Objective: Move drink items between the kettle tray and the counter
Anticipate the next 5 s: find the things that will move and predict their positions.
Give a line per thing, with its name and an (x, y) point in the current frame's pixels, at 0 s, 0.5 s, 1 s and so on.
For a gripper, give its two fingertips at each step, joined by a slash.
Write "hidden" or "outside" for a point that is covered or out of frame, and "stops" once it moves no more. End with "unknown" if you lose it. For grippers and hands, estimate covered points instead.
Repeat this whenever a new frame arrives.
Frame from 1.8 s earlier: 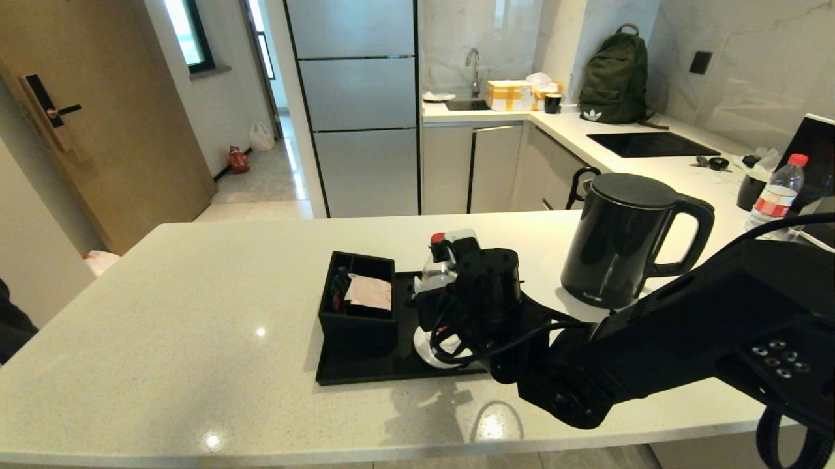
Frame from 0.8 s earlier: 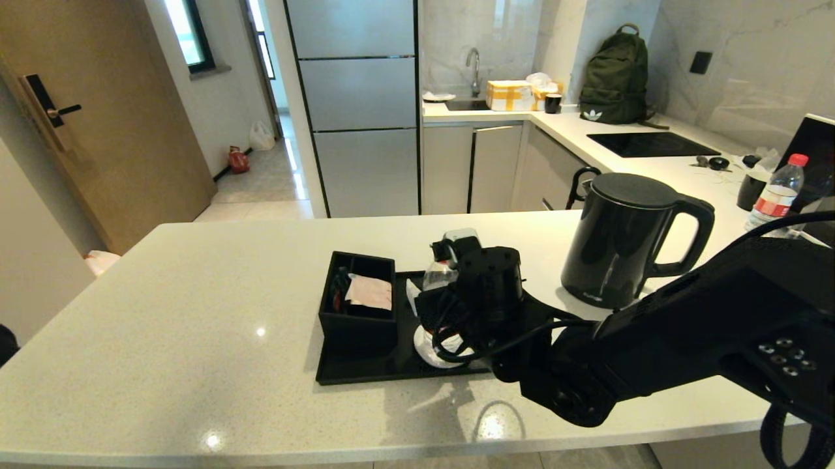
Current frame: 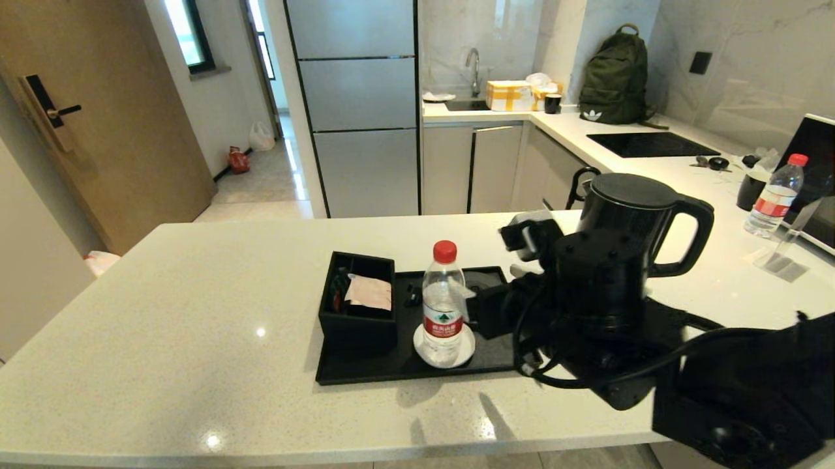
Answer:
black robot gripper: (449, 279)/(513, 267) outside outside outside (686, 251)/(746, 225) (675, 250)/(733, 222) (665, 248)/(720, 219) (658, 250)/(708, 220) (656, 253)/(697, 224) (663, 252)/(689, 234) (666, 252)/(681, 241)

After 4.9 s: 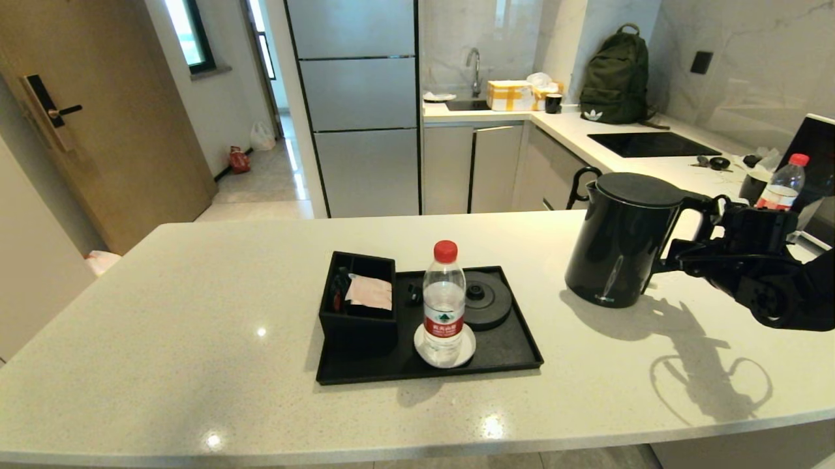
black electric kettle: (631, 238) (621, 234) (599, 227) (550, 216) (509, 218) (487, 235) (482, 242) stops
black robot gripper: (667, 253)/(682, 242) (661, 244)/(674, 234) (644, 233)/(655, 224) (596, 221)/(607, 212) (551, 220)/(561, 211) (527, 236)/(536, 227) (522, 245)/(531, 236) stops

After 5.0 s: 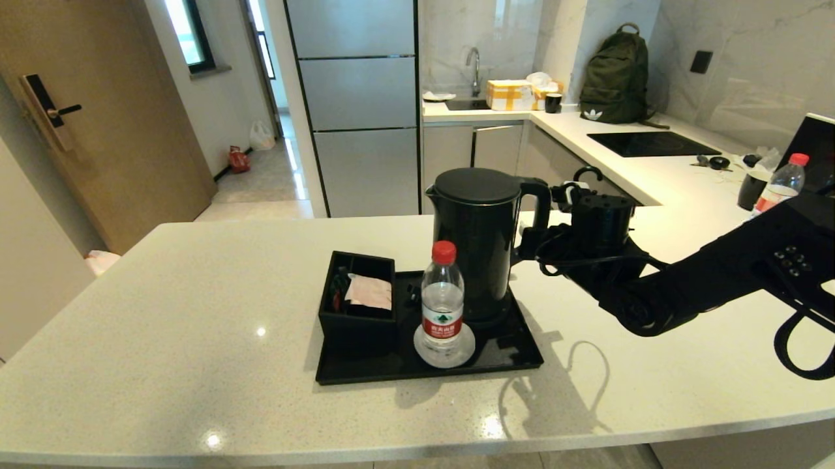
black robot gripper: (519, 246)/(528, 237) (522, 247)/(531, 238) (527, 249)/(536, 240) (525, 252)/(535, 242) (520, 254)/(537, 240) (519, 252)/(544, 234) (522, 247)/(551, 235) (537, 237)/(565, 238) outside outside outside

